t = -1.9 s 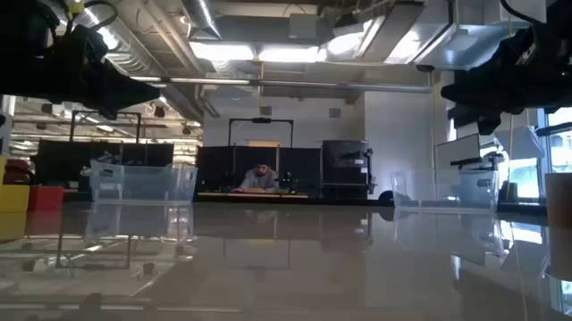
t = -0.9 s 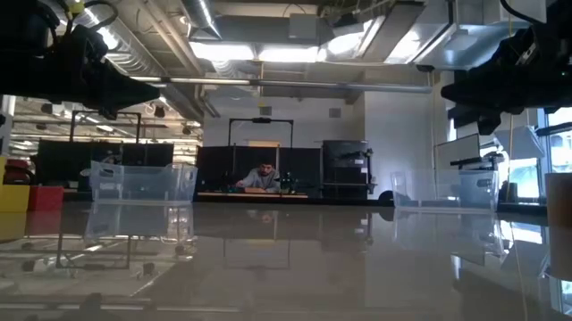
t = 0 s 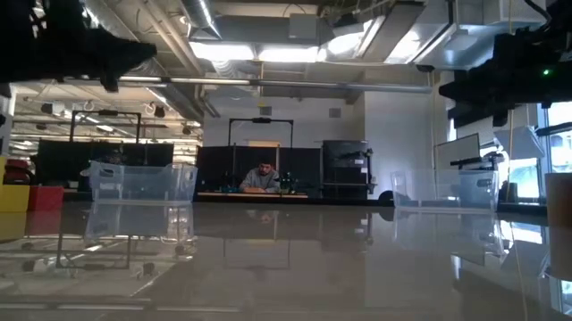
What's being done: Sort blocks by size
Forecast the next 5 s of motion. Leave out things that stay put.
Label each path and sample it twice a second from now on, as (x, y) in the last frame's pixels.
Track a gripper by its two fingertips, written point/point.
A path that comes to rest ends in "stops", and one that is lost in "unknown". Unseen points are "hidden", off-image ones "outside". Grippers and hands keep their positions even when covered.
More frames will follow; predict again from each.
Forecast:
small red block: (46, 198) (46, 198) (46, 198) (46, 198) (46, 198) (46, 198) (45, 197) (73, 180) (143, 138) (164, 133) (158, 153)
robot's left gripper: (156, 50)/(156, 49) (176, 41)/(176, 40) (141, 100)/(142, 99) (112, 134)/(120, 126) (67, 148)/(83, 147) (36, 181)/(53, 185) (37, 203)/(51, 206) (90, 172)/(98, 170) (179, 117)/(186, 116) (158, 142)/(166, 143) (158, 147)/(167, 148)
robot's right gripper: (439, 92)/(439, 93) (439, 94)/(439, 95) (439, 103)/(439, 103) stops

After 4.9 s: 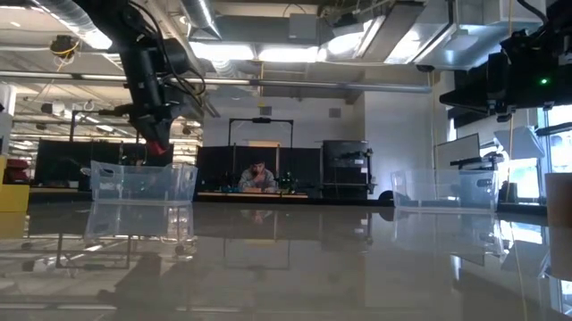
small red block: (156, 146) (162, 181) (164, 194) stops
small yellow block: (13, 198) (13, 198) (13, 198) (13, 198) (13, 198) (13, 198) (13, 198) (13, 198) (43, 185) (93, 163) (143, 142)
robot's left gripper: (157, 147)/(165, 148) (159, 140)/(172, 141) (170, 112)/(178, 107) (147, 107)/(154, 97) (123, 117)/(127, 112) (74, 141)/(76, 141) (27, 166)/(27, 170) (5, 195)/(3, 201) (4, 204)/(1, 207) (105, 153)/(104, 153) (156, 135)/(161, 136)

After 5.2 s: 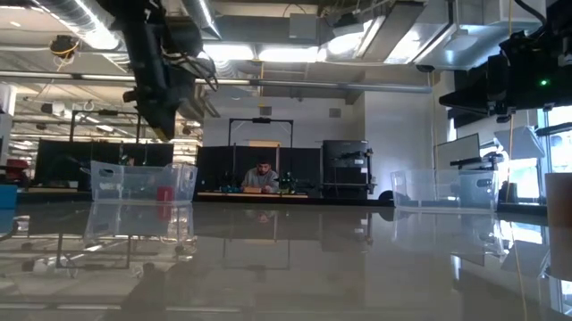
small yellow block: (164, 133) (159, 133) (148, 193) stops
robot's left gripper: (164, 137)/(170, 138) (159, 136)/(166, 139) (156, 125)/(167, 126) (105, 130)/(115, 128) (46, 147)/(53, 150) (7, 153)/(12, 162) outside outside (40, 204)/(36, 208) (19, 183)/(12, 187) outside

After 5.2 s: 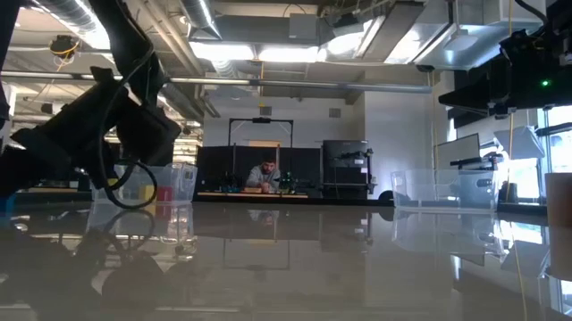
small blue block: (4, 197) (130, 152) (184, 128) (186, 142) hidden hidden hidden hidden hidden hidden hidden
robot's left gripper: outside (133, 152)/(132, 152) (190, 130)/(196, 129) (182, 149)/(189, 149) (182, 129)/(192, 126) (110, 120)/(110, 112) (23, 145)/(26, 144) outside outside outside outside

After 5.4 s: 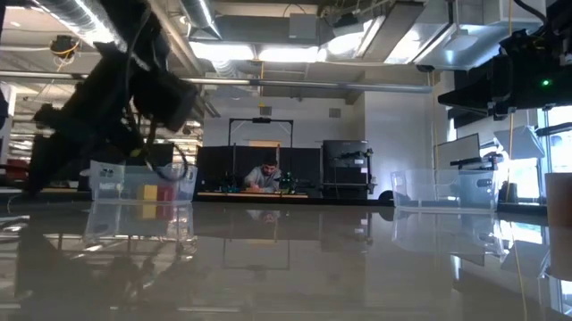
robot's left gripper: (31, 191)/(31, 191) (84, 132)/(85, 131) (41, 114)/(43, 101) outside outside outside outside outside outside outside outside

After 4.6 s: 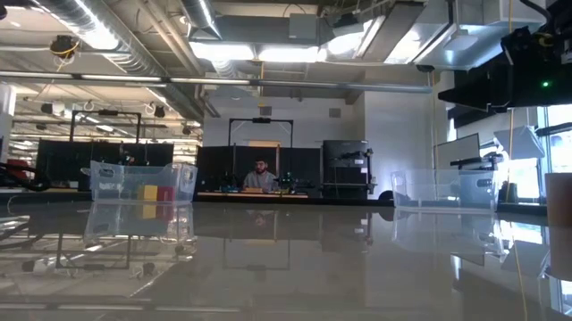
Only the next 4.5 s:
robot's right gripper: (438, 98)/(438, 98) (438, 98)/(438, 98) (438, 98)/(438, 98) (438, 97)/(438, 97) (438, 98)/(438, 98) (437, 100)/(437, 100) (436, 100)/(438, 103) (437, 100)/(439, 103) (437, 87)/(440, 89) (445, 62)/(452, 63)

